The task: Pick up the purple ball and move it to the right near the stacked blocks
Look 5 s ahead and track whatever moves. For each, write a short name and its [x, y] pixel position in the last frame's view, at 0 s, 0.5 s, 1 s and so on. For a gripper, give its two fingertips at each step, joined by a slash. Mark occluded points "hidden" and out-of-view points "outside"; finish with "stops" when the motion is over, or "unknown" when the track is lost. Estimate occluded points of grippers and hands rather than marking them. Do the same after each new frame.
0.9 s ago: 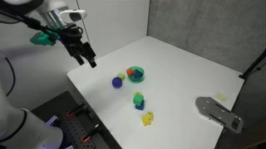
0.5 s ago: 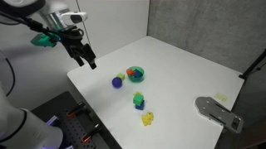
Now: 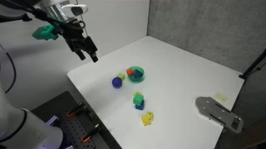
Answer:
purple ball: [117, 82] [117, 82] [117, 82] [117, 82] [117, 82] [117, 82] [117, 82] [117, 82] [118, 81] [119, 73] [127, 67]
gripper: [96, 62]/[85, 60] [102, 48]/[90, 47] [110, 36]/[98, 33] [118, 47]/[107, 42] [119, 58]/[110, 53] [119, 74]/[111, 68] [119, 83]/[112, 77] [120, 84]/[112, 79] [120, 83]/[114, 79] [120, 73]/[115, 70] [128, 66]/[123, 63]

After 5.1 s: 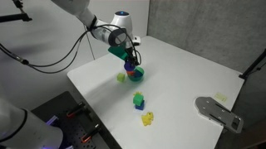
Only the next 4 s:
purple ball: [130, 66] [138, 76] [146, 87] [154, 96] [153, 101] [151, 103] stops
gripper: [131, 67]/[126, 64] [146, 77]/[141, 73] [156, 90]/[152, 85] [155, 98]/[152, 92] [157, 98]/[152, 88] [149, 83]/[143, 73] [134, 74]/[126, 66] [123, 69]/[113, 62] [118, 56]/[109, 50]

